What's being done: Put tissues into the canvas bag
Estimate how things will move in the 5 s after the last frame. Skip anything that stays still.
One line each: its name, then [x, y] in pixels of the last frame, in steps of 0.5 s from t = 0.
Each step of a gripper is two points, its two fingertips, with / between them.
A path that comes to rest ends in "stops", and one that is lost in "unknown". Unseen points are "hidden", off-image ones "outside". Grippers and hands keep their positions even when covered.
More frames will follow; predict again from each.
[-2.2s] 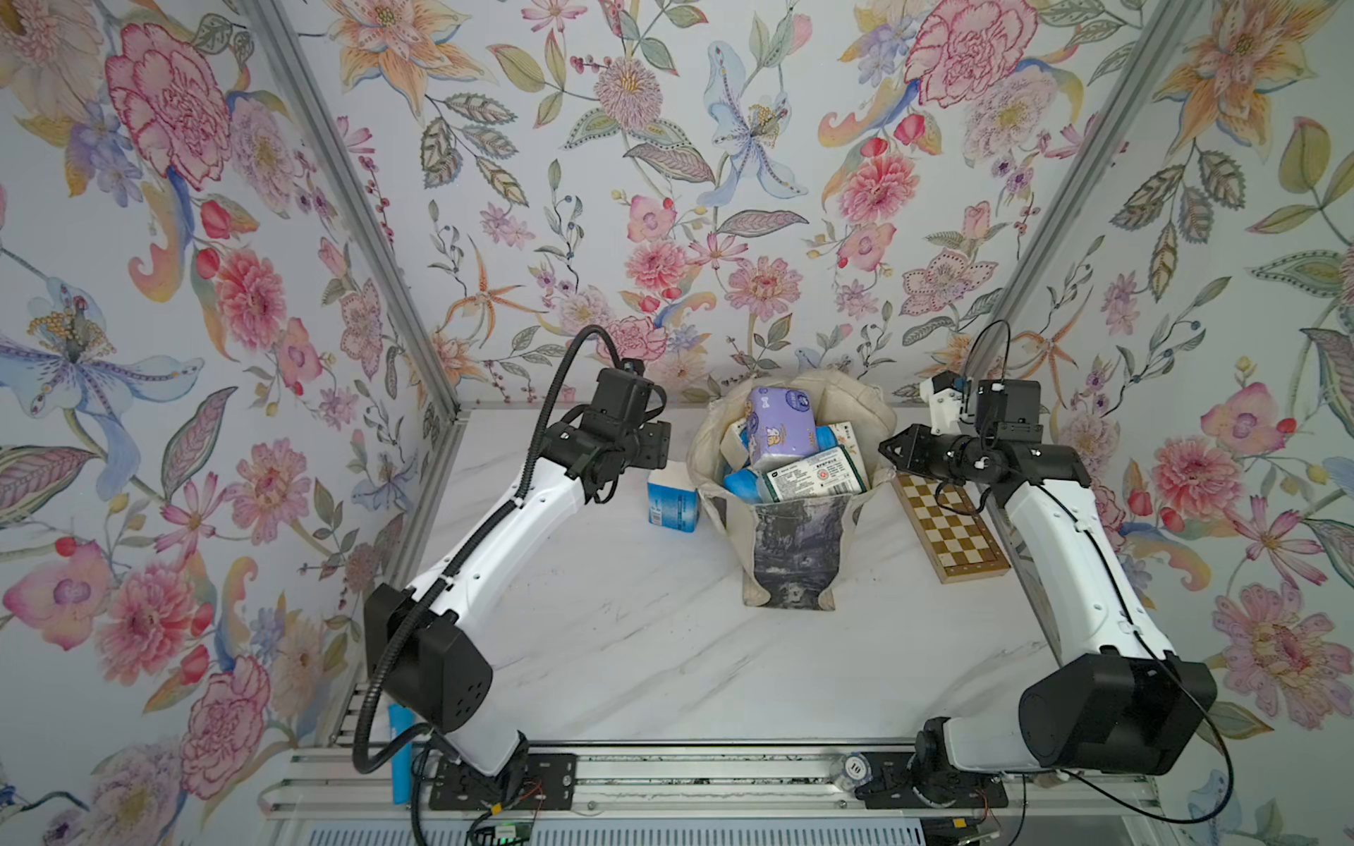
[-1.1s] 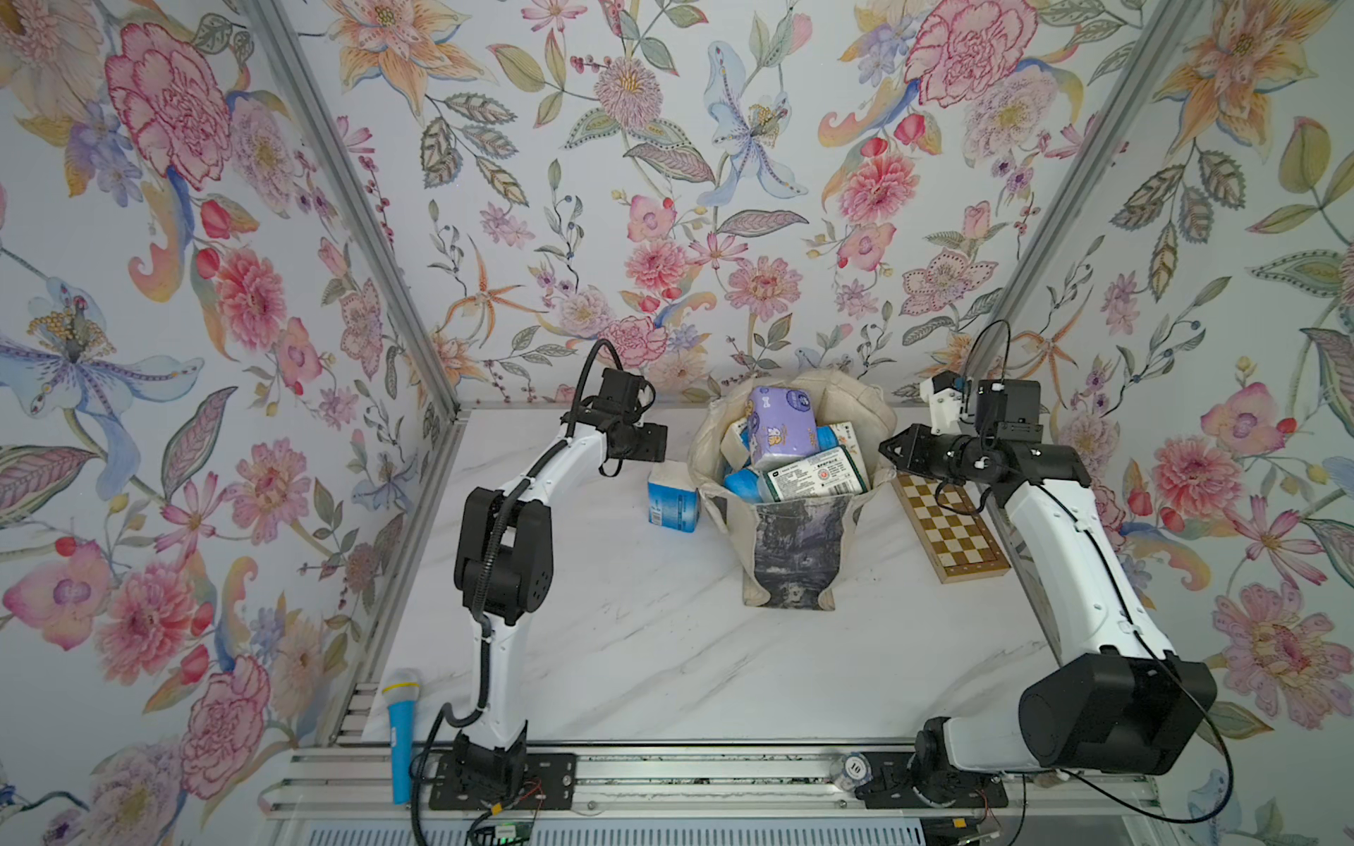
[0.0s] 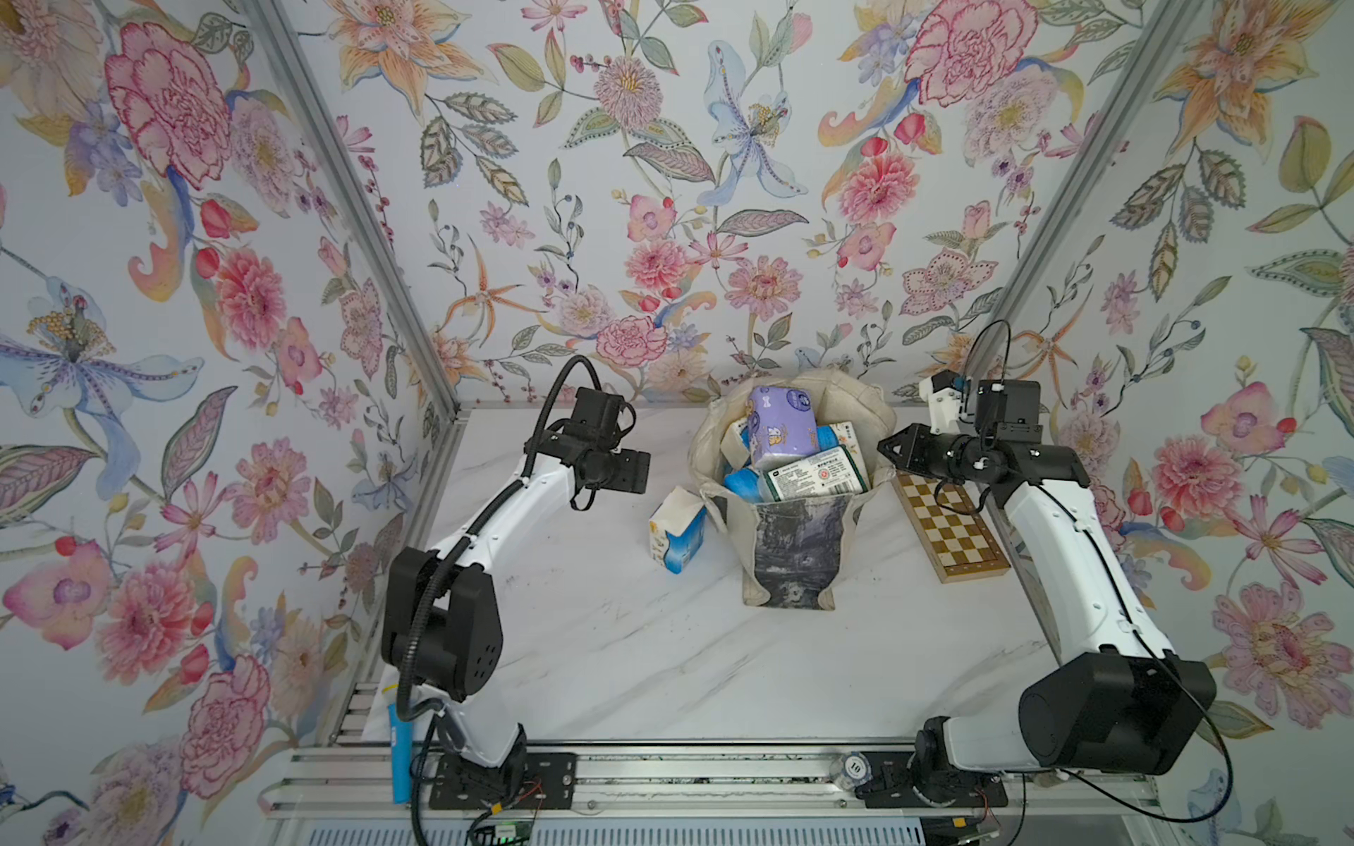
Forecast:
blue tissue pack: [677, 529] [677, 532] [677, 533] [675, 533] [664, 535] [676, 443] [772, 374] [840, 406] stops
left gripper: [645, 491]/[650, 459] [669, 526]/[678, 492] [683, 541]/[695, 509] [685, 543]/[699, 514] [675, 541]/[690, 512] [679, 466]/[690, 433] [759, 402]/[774, 368] [831, 419]/[846, 396] [838, 408]/[855, 387] [822, 408]/[839, 384] [816, 404]/[833, 383]

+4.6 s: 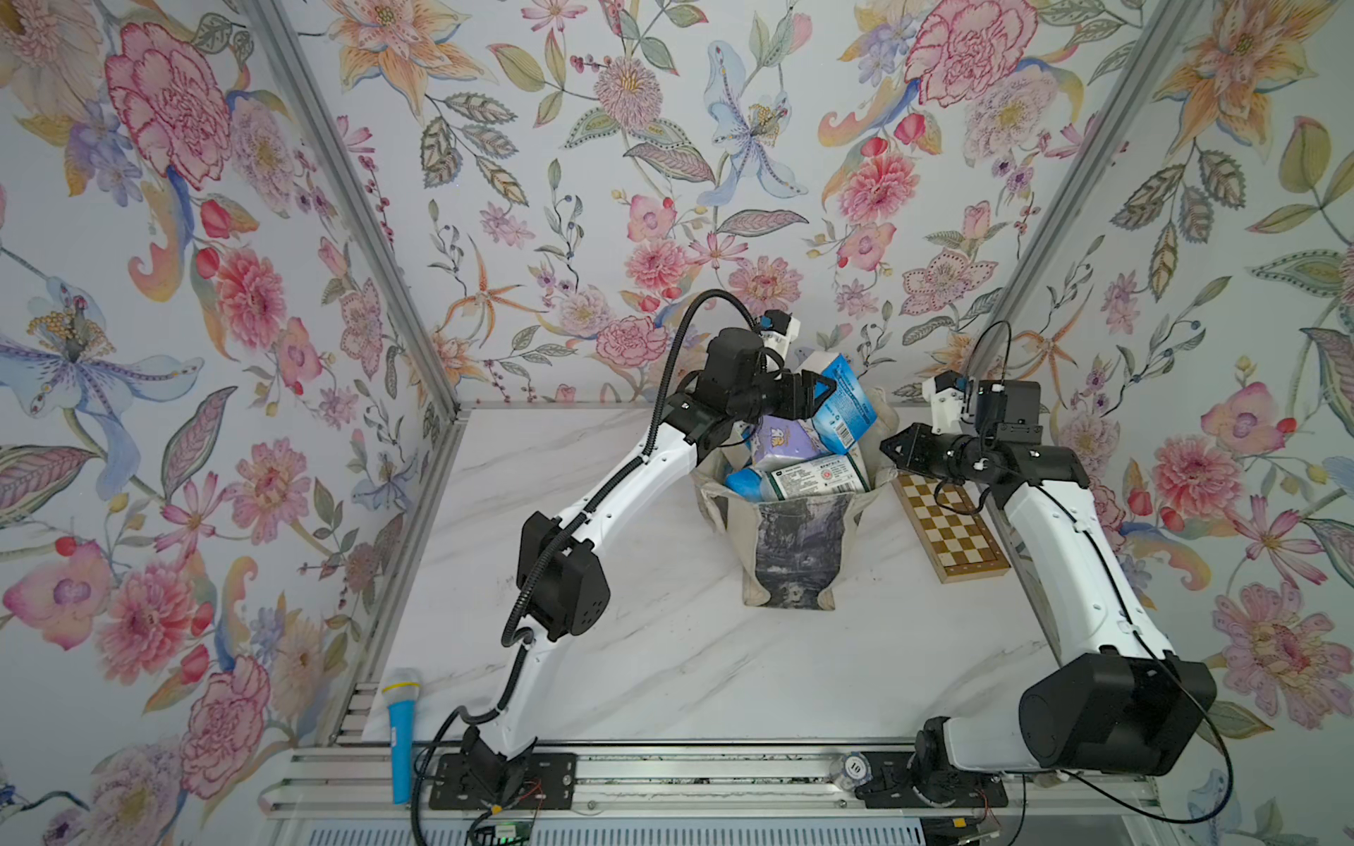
left gripper: [819, 408]/[836, 383] [815, 403]/[832, 383] [812, 404]/[825, 389] [804, 410]/[815, 393] [787, 406]/[798, 383] [694, 427]/[700, 398] [700, 445]/[705, 421] [705, 450]/[710, 431] stops
right gripper: [878, 448]/[880, 440] [882, 448]/[884, 440] [882, 446]/[884, 438] [882, 442]/[884, 434] [891, 419]/[888, 408] [846, 396]/[842, 381] [817, 401]/[812, 389] [792, 414]/[788, 403] [789, 417]/[784, 408] [796, 430]/[793, 422] [810, 427]/[806, 419]

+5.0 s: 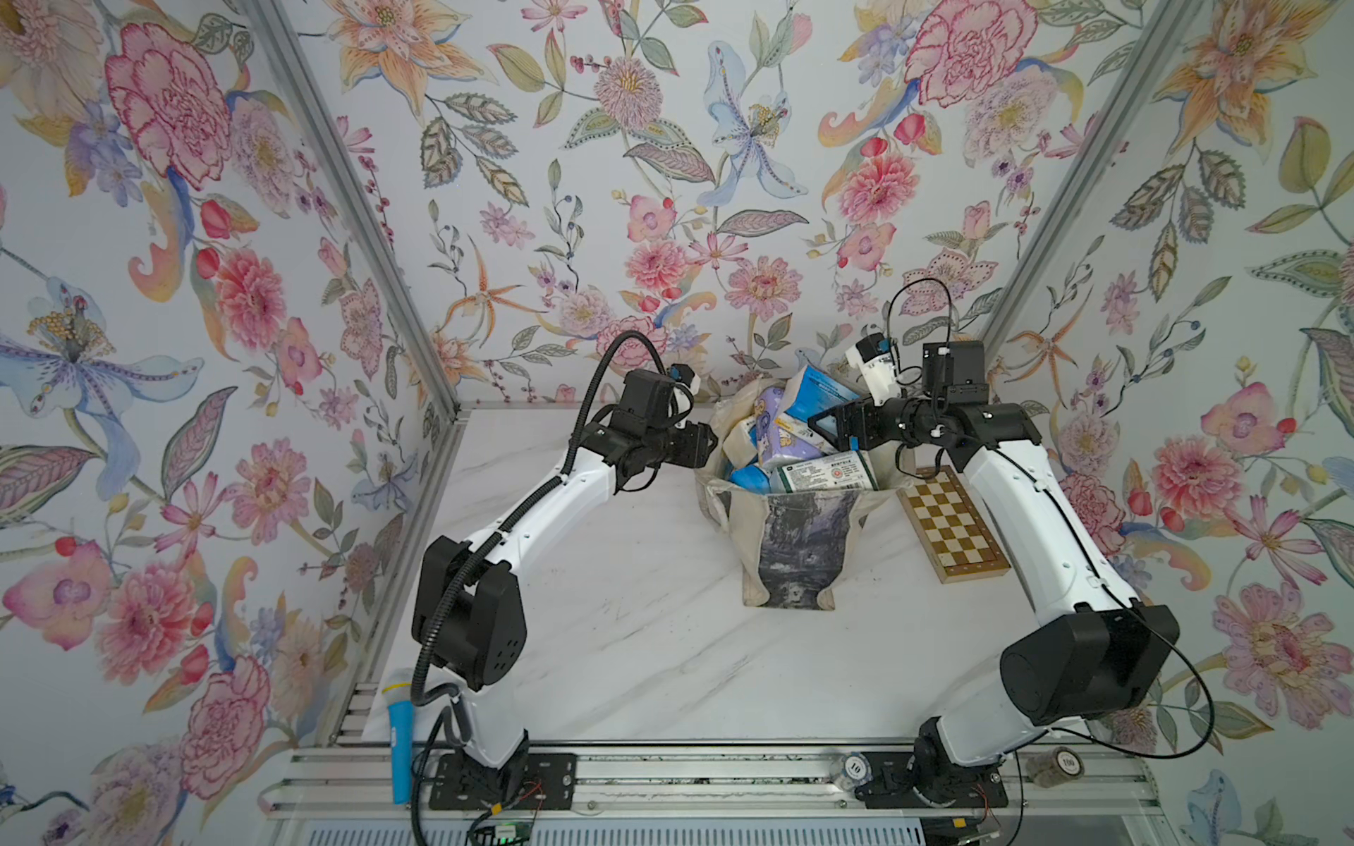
blue tissue pack: [821, 406] [821, 406] [817, 407] [799, 411] [782, 414] [764, 417] [751, 435] stops
left gripper: [711, 448]/[715, 436] [711, 448]/[715, 435] [711, 444]/[715, 431] [712, 441]/[716, 428] [713, 431]/[717, 419] [713, 421]/[717, 408] [716, 411]/[720, 399] [718, 409]/[723, 396] stops
right gripper: [810, 427]/[806, 419] [841, 401]/[837, 393] [834, 406]/[832, 399] [825, 415]/[823, 407] [813, 425]/[811, 417] [797, 431]/[797, 424] [787, 426]/[787, 419] [766, 413]/[766, 405] [750, 431]/[750, 423] [754, 442]/[754, 435] [771, 421]/[771, 413]

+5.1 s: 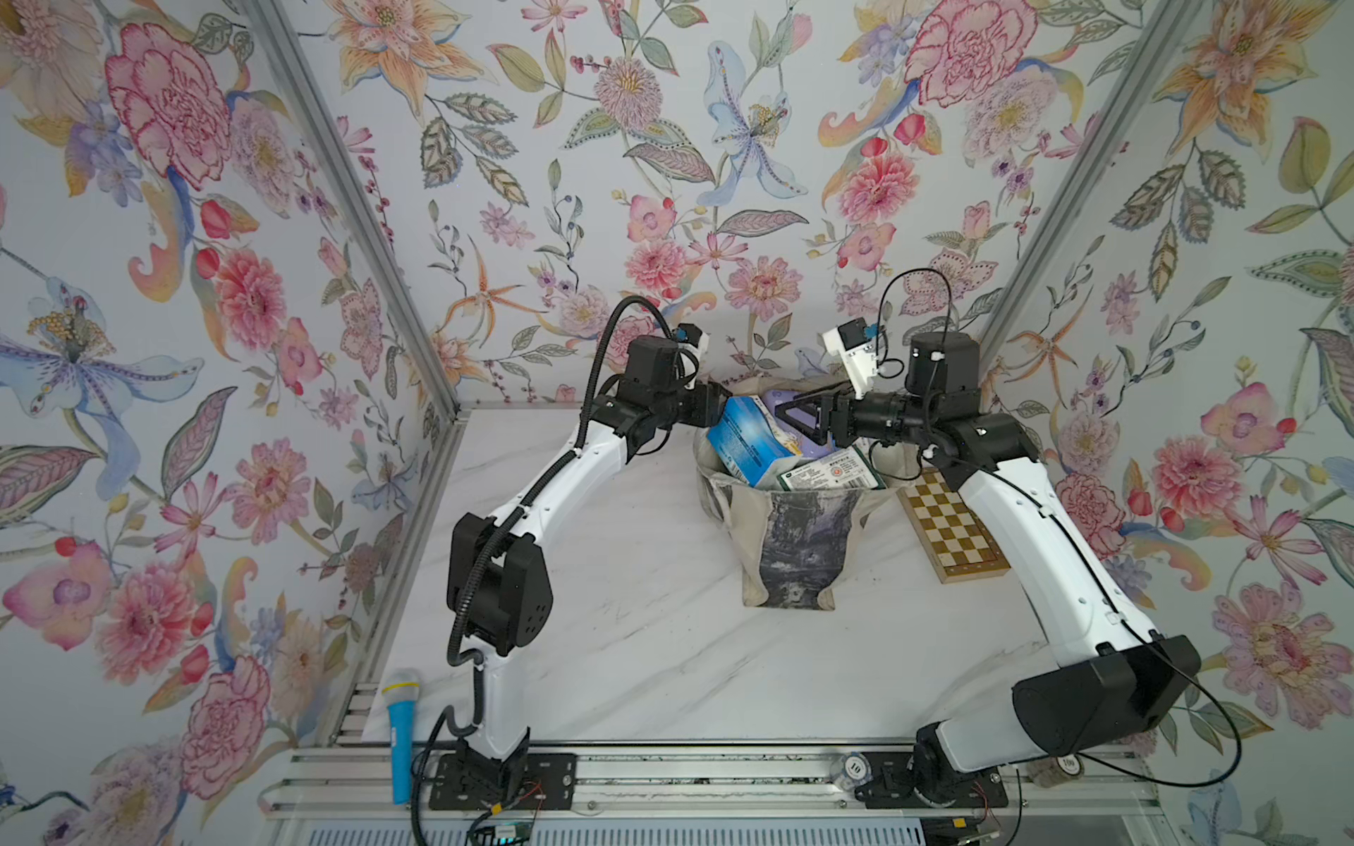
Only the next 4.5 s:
left gripper: [726, 402]/[730, 389] [700, 396]/[711, 366] [633, 410]/[635, 372] [569, 499]/[554, 461] [561, 537]/[478, 531] [534, 510]/[472, 519] stops
right gripper: [774, 415]/[774, 406] [825, 398]/[823, 387] [935, 429]/[933, 396] [931, 493]/[941, 465] [916, 508]/[933, 478] [878, 542]/[892, 512] [862, 554]/[872, 522] [864, 546]/[876, 512] [857, 554]/[867, 518] [857, 554]/[867, 518]

